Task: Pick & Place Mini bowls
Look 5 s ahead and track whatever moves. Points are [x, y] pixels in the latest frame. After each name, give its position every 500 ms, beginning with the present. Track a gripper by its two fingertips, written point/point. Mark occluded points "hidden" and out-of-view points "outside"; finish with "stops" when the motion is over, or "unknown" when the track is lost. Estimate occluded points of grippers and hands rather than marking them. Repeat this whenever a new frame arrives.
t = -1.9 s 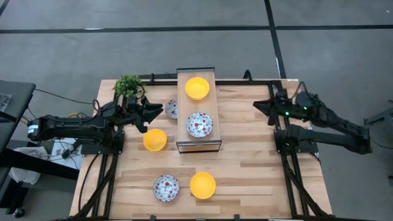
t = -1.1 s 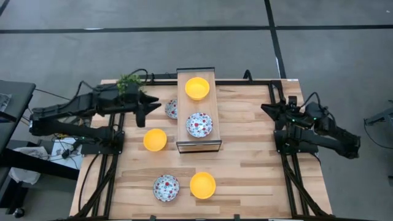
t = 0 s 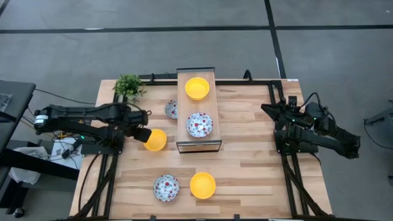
yellow mini bowl: [155, 140] [155, 140] [155, 140] [155, 140] [155, 140] [155, 140] [155, 143] [157, 141] [161, 135] [169, 126] [176, 116]
robot's left gripper: [136, 136]/[140, 138] [141, 140]/[145, 141] [142, 140]/[146, 141] [143, 140]/[147, 141] [143, 141]/[147, 142] [145, 143]/[148, 143] [147, 143]/[147, 143] [152, 137]/[152, 137] [159, 126]/[159, 126] [152, 117]/[151, 117] [169, 111]/[169, 111]

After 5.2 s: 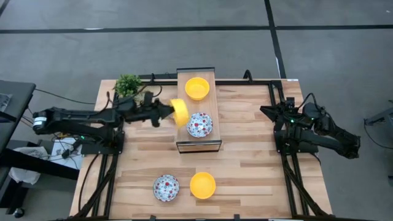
yellow mini bowl: [179, 112] [187, 83] [191, 60] [195, 52] [195, 60] [194, 70] [195, 78] [195, 82] [196, 83] stops
robot's left gripper: [178, 106]/[178, 106] [183, 78]/[183, 78] [185, 57]/[185, 57] [190, 54]/[190, 54] [186, 65]/[186, 65] [189, 76]/[189, 76] [187, 83]/[187, 83] [186, 85]/[186, 85] stops

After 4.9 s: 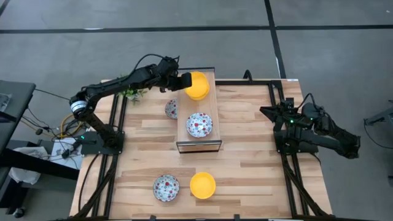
robot's left gripper: [186, 86]/[187, 86] [185, 86]/[188, 86] [184, 85]/[188, 84] [186, 93]/[188, 94] [182, 103]/[184, 106] [166, 108]/[168, 111] [160, 115]/[161, 117] stops
robot's right gripper: [259, 109]/[260, 108] [259, 109]/[260, 108] [259, 109]/[260, 108] [259, 109]/[260, 108] [260, 109]/[260, 108] [264, 108]/[263, 106] [255, 115]/[254, 112] [241, 131]/[240, 129] [231, 164]/[232, 162] [225, 181]/[226, 180] [216, 183]/[218, 182]

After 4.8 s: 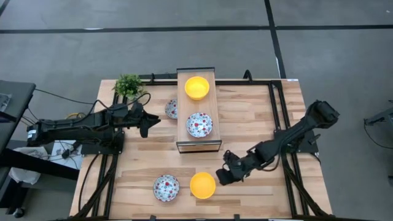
robot's right gripper: [220, 184]/[222, 183] [212, 184]/[214, 184] [213, 187]/[216, 186] [214, 184]/[216, 184] [213, 182]/[215, 181] [212, 182]/[214, 182] [211, 183]/[214, 181] [211, 182]/[218, 179] [211, 183]/[217, 181] [207, 187]/[213, 185] [210, 188]/[212, 187]

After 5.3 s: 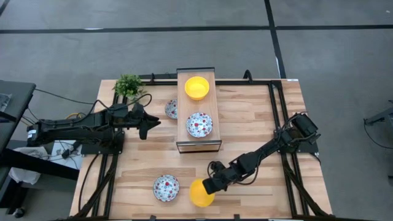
yellow mini bowl: [202, 193] [214, 175] [226, 157] [232, 132] [226, 96] [211, 77] [201, 77] [199, 79] [199, 81] [199, 83] [198, 85]
robot's right gripper: [210, 190]/[210, 190] [222, 193]/[222, 193] [246, 160]/[246, 160] [239, 125]/[239, 125] [236, 88]/[236, 88] [219, 76]/[219, 76] [207, 74]/[207, 74] [206, 79]/[206, 79] [207, 78]/[207, 78] [206, 82]/[206, 82] [206, 82]/[206, 82]

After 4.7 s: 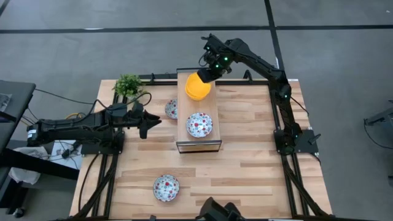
robot's left gripper: [161, 118]/[162, 121] [161, 118]/[162, 121] [161, 118]/[162, 121] [161, 118]/[162, 121] [161, 118]/[162, 121] [161, 117]/[162, 120] [160, 114]/[161, 117] [160, 112]/[161, 115] [159, 111]/[161, 114] stops
robot's right gripper: [206, 82]/[206, 82] [206, 82]/[207, 82] [203, 80]/[205, 79] [204, 78]/[207, 77] [205, 83]/[206, 82] [208, 82]/[209, 80] [221, 78]/[222, 76] [225, 80]/[226, 78] [230, 94]/[231, 92] [244, 101]/[244, 100] [257, 105]/[258, 104]

